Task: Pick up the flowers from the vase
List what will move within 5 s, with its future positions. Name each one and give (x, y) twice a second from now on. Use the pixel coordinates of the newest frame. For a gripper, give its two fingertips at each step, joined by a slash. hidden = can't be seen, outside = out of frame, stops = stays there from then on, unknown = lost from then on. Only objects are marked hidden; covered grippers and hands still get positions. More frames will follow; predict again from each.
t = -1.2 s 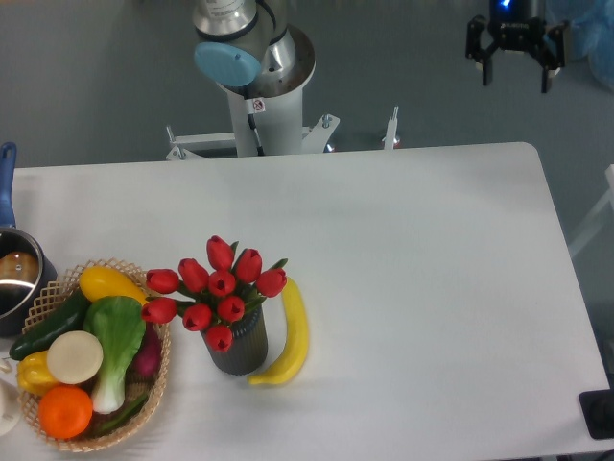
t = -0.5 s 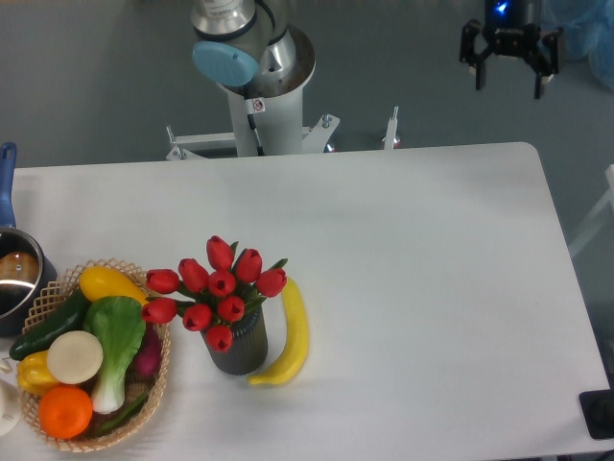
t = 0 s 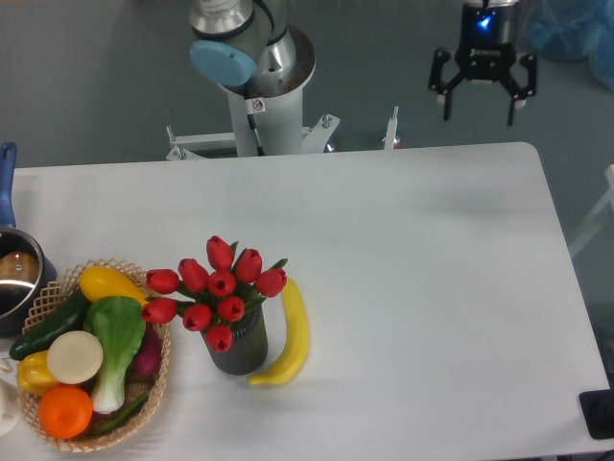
gripper: (509, 120)/(450, 117) (445, 166)/(387, 153) (388, 200)/(332, 176) (328, 232)/(280, 199) (301, 255)/(257, 216) (299, 280)/(256, 238) (296, 283)/(252, 239) (283, 305)/(241, 260) (260, 311)/(221, 264) (249, 314)/(212, 266) (239, 317)/(210, 278)

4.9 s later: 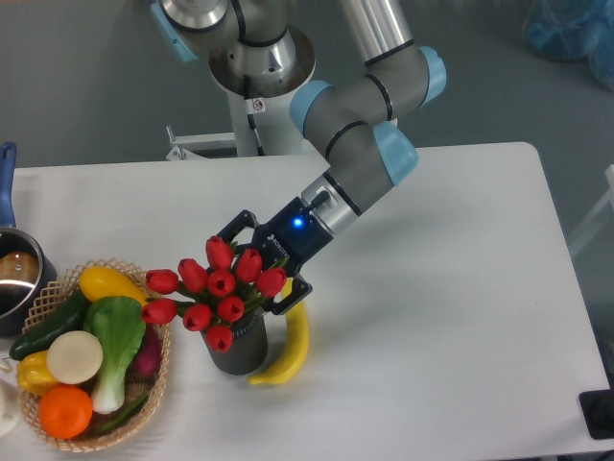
red tulip bouquet: (219, 295) (217, 294) (212, 292) (212, 293) (213, 285) (215, 269) (217, 247) (216, 208) (270, 178) (412, 169) (491, 173)
gripper: (242, 318)/(210, 275) (235, 315)/(211, 282) (228, 310)/(213, 291) (231, 308)/(217, 290) (232, 304)/(218, 286) (231, 291)/(215, 271) (234, 272)/(216, 251) (238, 241)/(216, 220) (264, 204)/(239, 184) (435, 188)/(406, 174) (497, 196)/(470, 187)

